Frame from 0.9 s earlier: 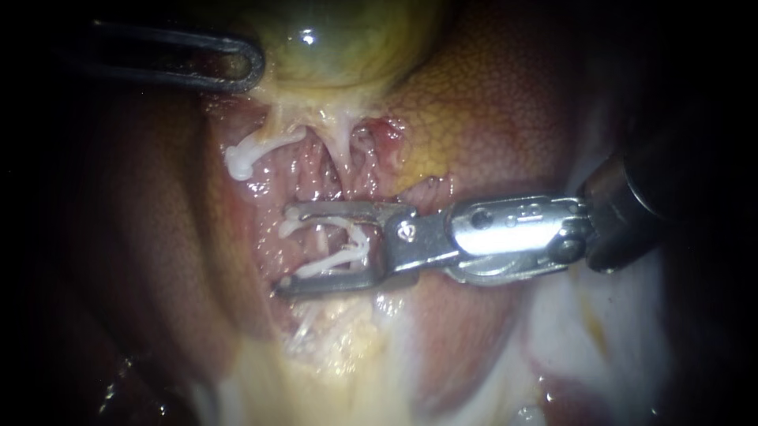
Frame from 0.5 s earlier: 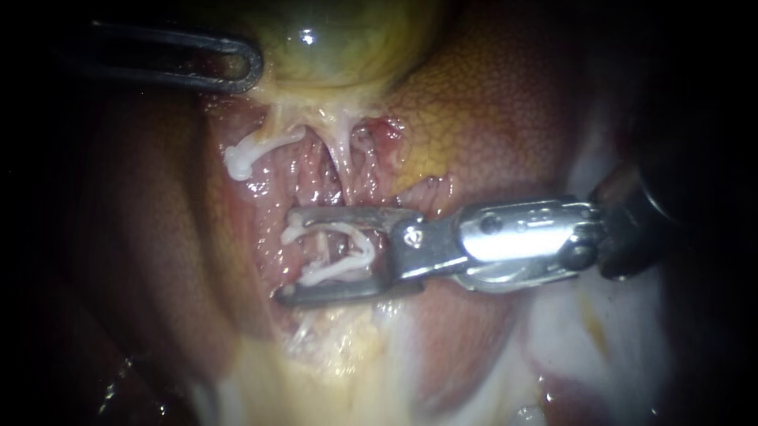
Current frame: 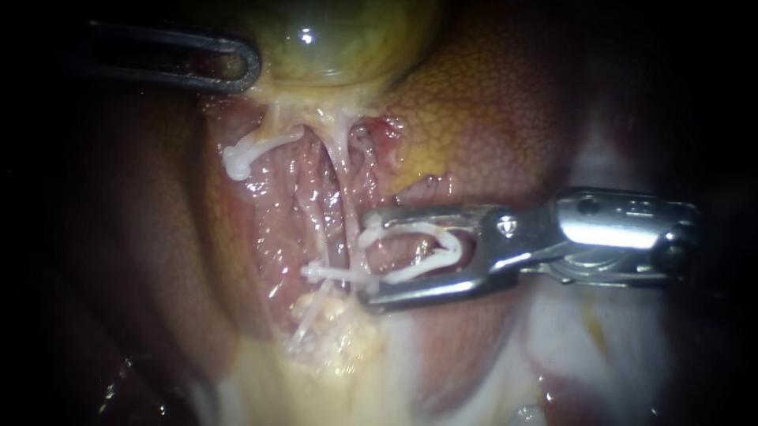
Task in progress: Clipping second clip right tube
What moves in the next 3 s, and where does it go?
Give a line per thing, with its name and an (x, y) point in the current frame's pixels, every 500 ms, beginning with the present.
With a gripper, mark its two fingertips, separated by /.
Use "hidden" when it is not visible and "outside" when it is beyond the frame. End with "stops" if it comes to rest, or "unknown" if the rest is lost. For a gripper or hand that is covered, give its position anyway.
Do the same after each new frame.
white surgical clip: (411, 252) (416, 235) (372, 253) (345, 263) (343, 263) stops
right gripper: (364, 219)/(358, 301) (377, 209)/(367, 271) (330, 232)/(328, 293) (299, 247)/(302, 304) (293, 253)/(296, 297) (287, 259)/(289, 289) (283, 263)/(285, 285)

